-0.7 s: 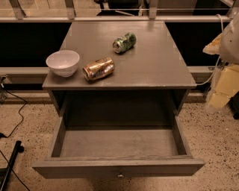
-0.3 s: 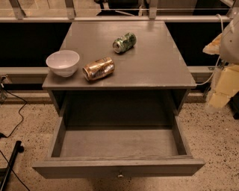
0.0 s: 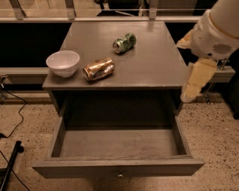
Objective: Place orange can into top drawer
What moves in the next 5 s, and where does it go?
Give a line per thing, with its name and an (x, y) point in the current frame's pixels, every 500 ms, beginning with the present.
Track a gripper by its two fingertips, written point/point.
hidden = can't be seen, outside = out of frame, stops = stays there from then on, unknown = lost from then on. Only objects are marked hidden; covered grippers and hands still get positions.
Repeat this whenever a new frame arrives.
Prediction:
orange can: (99, 69) (99, 69) (99, 69) (99, 69) (99, 69) (99, 70) (99, 73) (110, 80) (121, 88) (131, 112) (135, 124)
robot gripper: (185, 101)/(177, 46) (152, 79)/(138, 30) (124, 66)/(106, 24) (116, 75)/(98, 40) (110, 81)/(95, 52) (106, 85)/(95, 61) (101, 84)/(95, 66) (111, 92)/(105, 73) (122, 100)/(116, 80) (130, 124)/(126, 104) (134, 135)/(131, 116)

